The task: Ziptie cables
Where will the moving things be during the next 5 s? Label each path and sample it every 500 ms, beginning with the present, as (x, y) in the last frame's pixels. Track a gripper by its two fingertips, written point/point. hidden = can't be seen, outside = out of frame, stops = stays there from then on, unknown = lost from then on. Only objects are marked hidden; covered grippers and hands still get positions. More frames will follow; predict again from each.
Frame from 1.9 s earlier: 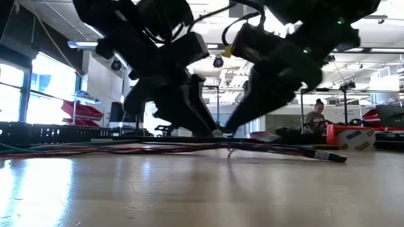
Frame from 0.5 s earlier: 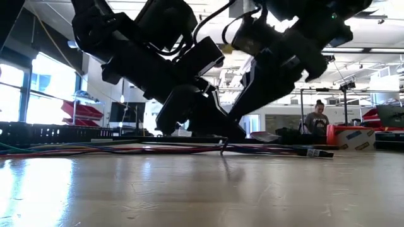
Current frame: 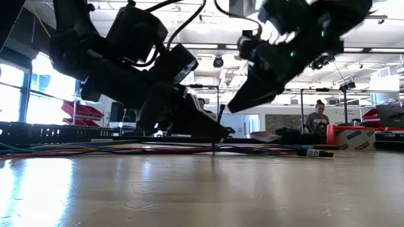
black zip tie: (216, 132) (213, 134) (212, 135) (211, 136) (212, 135) (212, 135) (212, 135) (212, 134) (218, 133) (236, 132) (238, 128)
robot's left gripper: (227, 134)/(227, 134) (225, 136)/(225, 136) (224, 137)/(224, 137) (224, 138)/(224, 138) (224, 138)/(224, 138) (224, 138)/(224, 138) (224, 138)/(224, 138) (224, 139)/(224, 139) (225, 136)/(225, 136) (233, 119)/(233, 119) (233, 119)/(233, 119)
robot's right gripper: (228, 108)/(230, 111) (215, 140)/(221, 145) (208, 143)/(215, 152) (201, 145)/(207, 150) (204, 147)/(204, 147) (199, 136)/(199, 136) (212, 152)/(213, 152) (209, 147)/(210, 146) (217, 133)/(217, 133) (225, 120)/(225, 120) (229, 111)/(229, 111)

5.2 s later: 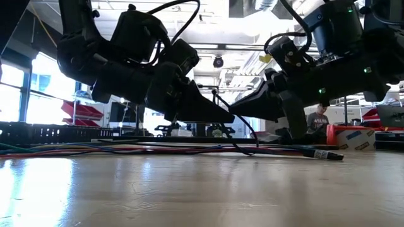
black zip tie: (237, 126) (236, 124) (231, 121) (225, 118) (221, 118) (217, 117) (216, 116) (209, 109) (207, 108) (207, 112) (208, 115)
robot's left gripper: (233, 119)/(233, 119) (233, 119)/(233, 119) (231, 118)/(231, 118) (223, 113)/(223, 113) (219, 113)/(219, 112) (201, 111)/(198, 106) (204, 104)/(203, 102) (200, 97)/(200, 97) (199, 97)/(199, 97) (200, 98)/(200, 98) (205, 101)/(205, 101)
robot's right gripper: (229, 111)/(229, 111) (228, 105)/(228, 105) (221, 98)/(221, 98) (208, 91)/(208, 91) (203, 90)/(203, 90) (206, 94)/(206, 94) (205, 93)/(205, 93) (198, 84)/(198, 84) (194, 84)/(194, 84) (198, 95)/(198, 83) (222, 96)/(219, 90)

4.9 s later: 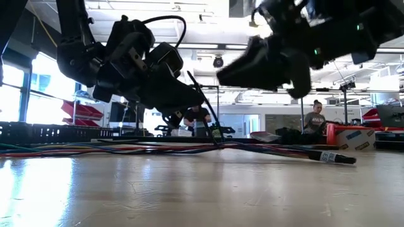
multicolored cable bundle: (174, 149) (172, 150) (170, 149) (168, 148) (166, 147) (164, 144) (166, 146) (172, 150) (176, 151) (179, 151) (180, 151)
black zip tie: (208, 115) (210, 116) (210, 114) (209, 114) (207, 113) (204, 108) (204, 112) (218, 123) (250, 132) (266, 136) (262, 134)
robot's left gripper: (203, 100)/(203, 100) (207, 103)/(207, 103) (207, 105)/(207, 105) (206, 95)/(204, 90) (204, 95)/(204, 95) (198, 93)/(198, 93) (201, 107)/(201, 107) (207, 111)/(207, 111) (247, 129)/(247, 129) (278, 141)/(278, 141) (282, 134)/(282, 134)
robot's right gripper: (219, 84)/(217, 78) (204, 111)/(203, 104) (204, 105)/(204, 105) (204, 107)/(204, 107) (204, 106)/(204, 106) (199, 97)/(199, 97) (193, 91)/(193, 91) (208, 113)/(204, 101) (267, 112)/(261, 107) (294, 128)/(297, 129) (285, 142)/(289, 143)

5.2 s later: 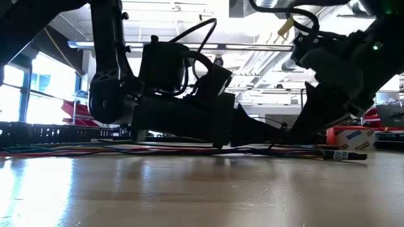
multicolored cable bundle: (181, 151) (180, 151) (179, 151) (177, 150) (176, 150) (175, 150) (175, 150) (175, 151) (175, 151) (175, 151) (169, 149)
black zip tie: (260, 132) (254, 131) (251, 129) (251, 128) (251, 126) (251, 127) (251, 127) (251, 127) (251, 127) (256, 130) (281, 140)
robot's left gripper: (282, 135)/(282, 135) (279, 102)/(280, 101) (274, 109)/(273, 112) (271, 113)/(271, 114) (270, 115)/(268, 118) (269, 117)/(269, 117) (260, 123)/(260, 123) (260, 123)/(260, 123) (260, 123)/(260, 123) (260, 124)/(259, 124) (250, 135)/(250, 135)
robot's right gripper: (289, 138)/(290, 139) (285, 135)/(285, 135) (273, 127)/(273, 127) (273, 126)/(273, 126) (271, 123)/(271, 123) (273, 123)/(273, 123) (370, 134)/(370, 134) (286, 105)/(286, 102) (265, 125)/(266, 121) (280, 133)/(280, 133) (390, 146)/(390, 146)

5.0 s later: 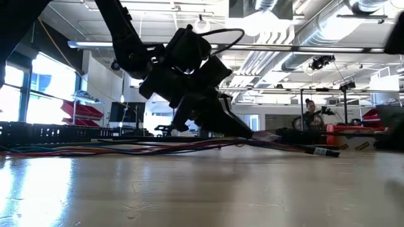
multicolored cable bundle: (169, 149) (168, 150) (169, 150) (172, 149) (171, 149) (169, 149) (162, 150) stops
black zip tie: (281, 140) (291, 144) (297, 145) (300, 142) (303, 143) (308, 150) (303, 138) (278, 127) (299, 146) (302, 146) (300, 140)
robot's left gripper: (250, 135)/(250, 135) (244, 143)/(244, 143) (245, 143)/(245, 143) (250, 137)/(250, 137) (251, 136)/(251, 137) (249, 139)/(249, 139) (247, 142)/(247, 142) (246, 146)/(246, 146) (244, 148)/(244, 148) (247, 146)/(246, 147) (229, 120)/(227, 122)
robot's right gripper: (390, 146)/(390, 146) outside (283, 118)/(283, 116) (260, 138)/(260, 134) (261, 136)/(261, 136) (310, 155)/(310, 155) (360, 137)/(359, 136) (270, 121)/(270, 121) (285, 40)/(279, 49) (264, 139)/(264, 136) (262, 152)/(262, 152)

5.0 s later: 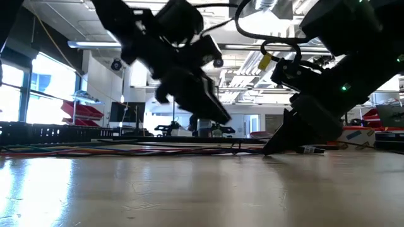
multicolored cable bundle: (162, 151) (162, 152) (162, 153) (167, 153) (171, 154) (171, 154) (171, 154) (171, 154) (172, 154) (184, 154) (183, 154)
black zip tie: (300, 140) (298, 133) (300, 128) (302, 127) (304, 127) (304, 126) (304, 126) (305, 128) (306, 130) stops
robot's left gripper: (229, 120)/(227, 122) (189, 162)/(187, 163) (227, 128)/(228, 127) (248, 142)/(248, 141) (257, 137)/(256, 137) (256, 138)/(256, 138) (256, 138)/(256, 138) (256, 138)/(256, 138) (256, 140)/(255, 141) (259, 151)/(258, 152) (258, 143)/(258, 143)
robot's right gripper: (262, 152)/(262, 152) (267, 145)/(267, 145) (268, 146)/(268, 146) (276, 138)/(276, 138) (277, 138)/(277, 138) (288, 139)/(288, 138) (267, 135)/(267, 131) (261, 137)/(262, 136) (264, 138)/(264, 138) stops

